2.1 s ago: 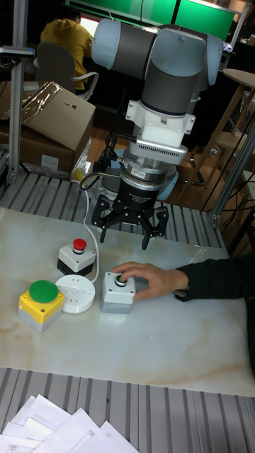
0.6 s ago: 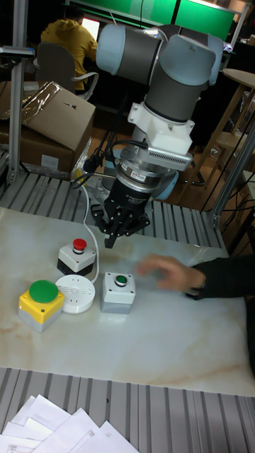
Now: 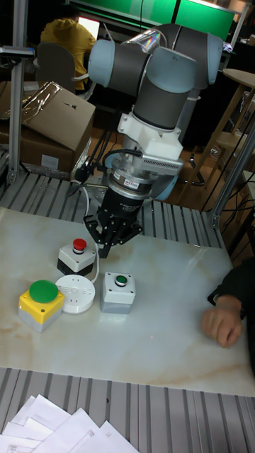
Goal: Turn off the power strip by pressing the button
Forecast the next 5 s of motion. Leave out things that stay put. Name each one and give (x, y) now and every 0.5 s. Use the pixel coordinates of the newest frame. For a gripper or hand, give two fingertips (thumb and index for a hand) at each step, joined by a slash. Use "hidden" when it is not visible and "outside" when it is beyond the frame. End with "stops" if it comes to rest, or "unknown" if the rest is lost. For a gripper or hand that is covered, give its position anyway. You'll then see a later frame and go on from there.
grey box with small green button: (118, 293) (118, 293) (118, 293) (118, 293) (118, 293) (118, 293) (118, 293) (118, 293) (118, 293) (118, 293) (124, 295)
black two-finger gripper: (101, 257)/(104, 258) (94, 257)/(97, 258) (83, 249)/(86, 250) (82, 254)/(85, 255) (78, 268)/(81, 268) (74, 285)/(76, 285) (73, 291)/(76, 291) (72, 290)/(74, 290) (71, 290)/(74, 290) (71, 290)/(73, 290) (85, 291)/(88, 290)
human hand: (229, 343)/(224, 346) (231, 354)/(223, 354) (230, 355)/(223, 355) stops

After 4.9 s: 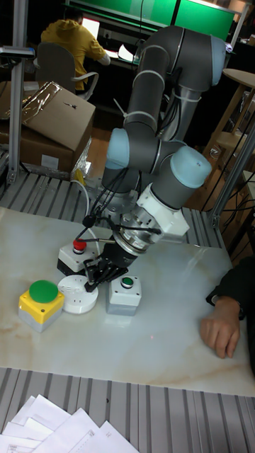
black two-finger gripper: (88, 291)/(91, 291) (75, 288)/(78, 288) (78, 282)/(81, 282) (80, 281)/(82, 281) (79, 284)/(81, 284) (75, 287)/(78, 287) (71, 285)/(74, 284) (70, 282)/(73, 281) (72, 285)/(75, 284) (73, 289)/(76, 288) (74, 290)/(76, 289)

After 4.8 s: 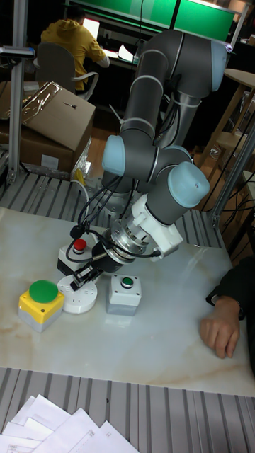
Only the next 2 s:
black two-finger gripper: (74, 290)/(76, 289) (74, 290)/(76, 289) (78, 286)/(80, 285) (88, 277)/(90, 277) (97, 268)/(100, 269)

